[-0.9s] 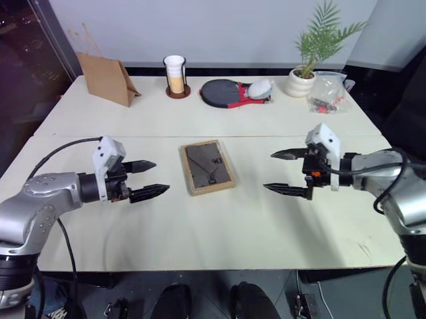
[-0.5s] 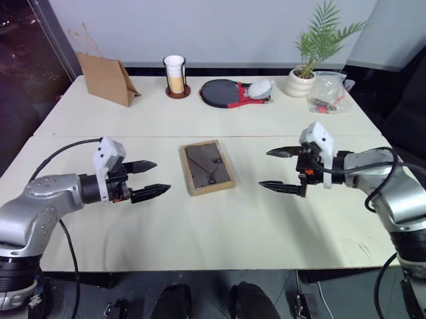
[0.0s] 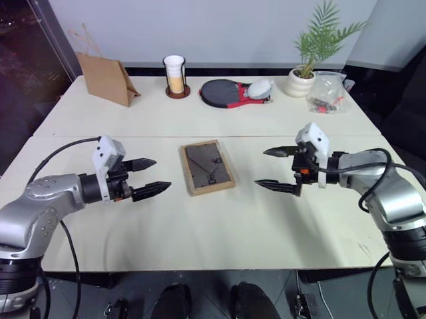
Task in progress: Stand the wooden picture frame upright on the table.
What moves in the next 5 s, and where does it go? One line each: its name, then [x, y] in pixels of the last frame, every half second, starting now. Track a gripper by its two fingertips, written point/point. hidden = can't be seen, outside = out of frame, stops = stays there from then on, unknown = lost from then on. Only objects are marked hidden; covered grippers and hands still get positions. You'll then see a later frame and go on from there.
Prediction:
wooden picture frame: [207, 167] [207, 167] [207, 167] [199, 177] [194, 183] [194, 183] [194, 182] [191, 181] [190, 179] [191, 172] [190, 177]
left gripper: [172, 183]/[157, 161] [178, 182]/[162, 163] [178, 173]/[176, 173] [175, 189]/[173, 189] [174, 195]/[172, 197] [181, 193]/[176, 196] [187, 191]/[180, 194] [191, 192]/[184, 195] [193, 194]/[187, 196] [195, 192]/[191, 194] [194, 199]/[190, 201]
right gripper: [254, 181]/[263, 152] [250, 173]/[261, 148] [242, 161]/[243, 159] [227, 183]/[227, 181] [219, 193]/[219, 192] [218, 191]/[219, 190] [218, 189]/[218, 188] [214, 193]/[215, 192] [211, 191]/[213, 187] [205, 163]/[214, 144] [194, 162]/[205, 140]

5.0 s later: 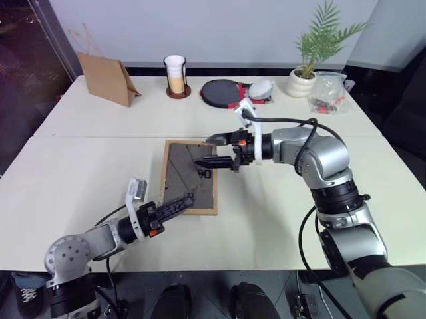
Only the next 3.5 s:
wooden picture frame: [190, 177] [194, 177] [201, 158] [196, 158] [192, 157] [197, 154] [200, 159] [201, 154]
left gripper: [194, 199]/[190, 201] [199, 201]/[195, 204] [206, 181]/[201, 185] [202, 179]/[198, 183] [197, 178]/[193, 182] [202, 177]/[198, 180] [194, 183]/[186, 189] [159, 189]/[146, 180]
right gripper: [194, 162]/[205, 140] [182, 170]/[192, 144] [180, 168]/[193, 138] [186, 163]/[196, 131] [219, 152]/[219, 119] [213, 146]/[206, 127] [208, 142]/[203, 135] [207, 167]/[208, 161]

